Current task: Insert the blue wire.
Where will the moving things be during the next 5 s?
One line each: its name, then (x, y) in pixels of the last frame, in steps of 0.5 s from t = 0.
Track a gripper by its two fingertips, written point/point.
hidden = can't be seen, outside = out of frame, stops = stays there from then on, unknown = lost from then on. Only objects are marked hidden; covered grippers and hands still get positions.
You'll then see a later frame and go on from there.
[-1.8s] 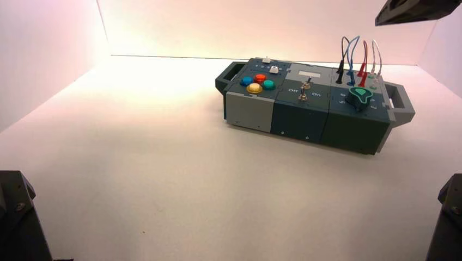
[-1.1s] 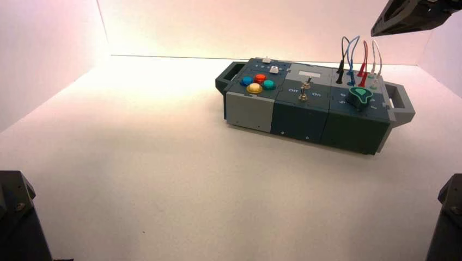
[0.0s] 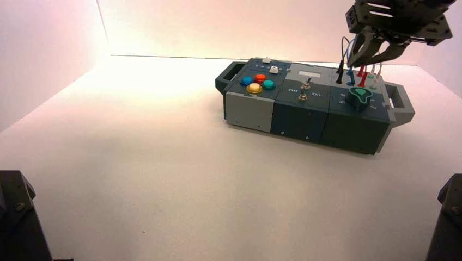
robot's right gripper: (350, 56)/(367, 58) (358, 62)/(385, 65) (358, 67)/(386, 70) (344, 73)/(374, 76) (342, 66)/(371, 69) (341, 63)/(369, 65) (345, 63)/(366, 65) (344, 58)/(370, 59) (345, 56)/(371, 58) (346, 69)/(371, 70) (343, 66)/(368, 67)

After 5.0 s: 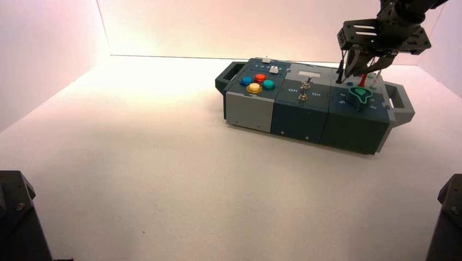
robot's right gripper: (343, 66)/(368, 67) (350, 71)/(359, 72) (350, 71)/(359, 72) (350, 64)/(359, 64) (351, 58)/(361, 58) (358, 53)/(367, 54) (356, 64)/(366, 65) (355, 65)/(364, 65) (355, 63)/(364, 63) (355, 67)/(364, 67) (354, 71)/(363, 71)

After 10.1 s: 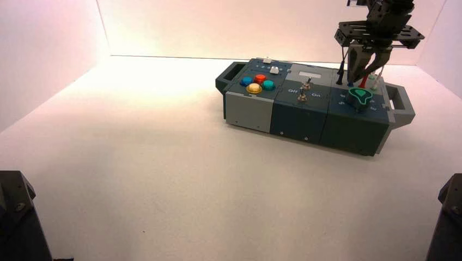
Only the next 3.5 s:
robot's right gripper: (351, 75)/(359, 75) (346, 76)/(362, 76) (346, 74)/(367, 74) (347, 64)/(368, 64) (352, 47)/(373, 48) (353, 40)/(374, 40) (353, 25)/(376, 25) (350, 15)/(373, 14)

